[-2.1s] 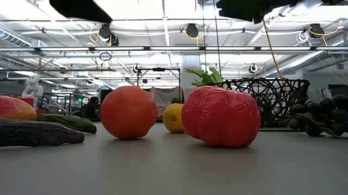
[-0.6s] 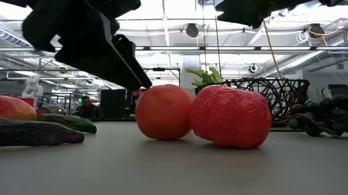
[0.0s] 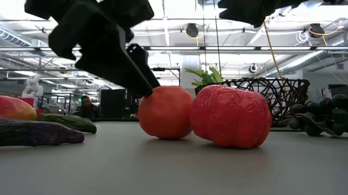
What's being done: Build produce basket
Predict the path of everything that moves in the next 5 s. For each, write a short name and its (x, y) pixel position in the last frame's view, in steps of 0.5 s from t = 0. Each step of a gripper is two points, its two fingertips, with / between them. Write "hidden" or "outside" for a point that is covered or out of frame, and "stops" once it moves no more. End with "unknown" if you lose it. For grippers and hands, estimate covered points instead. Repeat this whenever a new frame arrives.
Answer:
orange-red round fruit: (166, 113) (167, 113) (158, 60) (150, 10) (138, 0) (136, 0) (145, 0) (157, 0) (185, 34) (214, 69) hidden
robot's left gripper: (162, 92)/(150, 95) (165, 109)/(155, 115) (156, 68)/(146, 62) (146, 7)/outside outside outside outside outside outside outside outside
robot's right gripper: (219, 6)/(220, 16) (219, 7)/(220, 17) (219, 7)/(220, 16) outside outside outside outside outside (202, 21)/(208, 23) (213, 65)/(224, 67) (217, 79)/(230, 81)

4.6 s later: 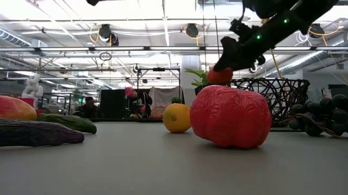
yellow lemon: (177, 118) (177, 118) (177, 118) (177, 118) (177, 118) (177, 118) (177, 111) (178, 66) (168, 1) (171, 0) (175, 0)
robot's left gripper: outside outside outside (153, 15)/outside (170, 88)/(181, 92) (173, 104)/(193, 106) (176, 112)/(192, 114) (182, 58)/(191, 57) outside outside outside
robot's right gripper: (215, 68)/(226, 70) (216, 77)/(230, 79) (214, 29)/(224, 41) outside/(228, 16) outside/(229, 10) outside/(229, 9) outside/(229, 9) outside/(229, 9) (222, 1)/(225, 17) (216, 2)/(220, 15) outside/(220, 7)

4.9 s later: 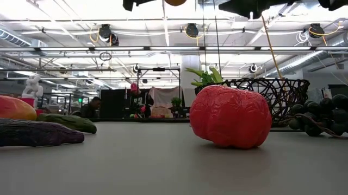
yellow lemon: (175, 0) (174, 0) (173, 0) (178, 0) (183, 0) (185, 0) (185, 0) (192, 11) (209, 38) (241, 69) (262, 97)
robot's left gripper: outside outside outside outside outside outside outside outside (124, 13)/outside stops
robot's right gripper: outside/(220, 8) outside outside outside outside outside outside (177, 8)/outside (198, 39)/(208, 38) (236, 75)/(245, 73) (240, 89)/(252, 87)

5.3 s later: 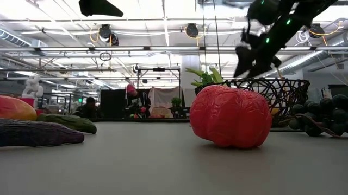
robot's left gripper: (123, 14)/outside (107, 17)/outside (67, 57)/(59, 39) (33, 84)/(22, 86) (12, 92)/outside (11, 105)/outside (26, 73)/(17, 71) outside outside outside outside
robot's right gripper: (234, 76)/(246, 77) (235, 32)/(236, 44) (238, 13)/(235, 29) (236, 12)/(234, 29) (238, 11)/(235, 29) (238, 10)/(235, 27) (236, 12)/(233, 28) outside outside outside outside

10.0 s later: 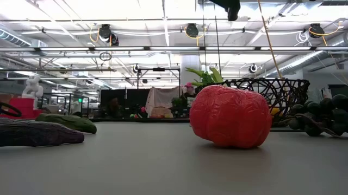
red bell pepper: (231, 116) (231, 116) (231, 116) (231, 116) (231, 116) (231, 116) (231, 116) (231, 116) (231, 116) (241, 114) (259, 102)
red-yellow mango: hidden (222, 34) (233, 54) (238, 65) (241, 80) (252, 96) (263, 110) (263, 110) (263, 110) hidden hidden
robot's left gripper: outside outside outside outside outside outside outside outside (193, 68)/(209, 68) (209, 107)/(229, 126) (229, 94)/(244, 101)
robot's right gripper: outside (214, 25)/(219, 37) (230, 59)/(239, 60) (235, 71)/(244, 71) (234, 71)/(245, 71) (227, 61)/(238, 64) (223, 3)/(225, 23) outside/(234, 11) stops

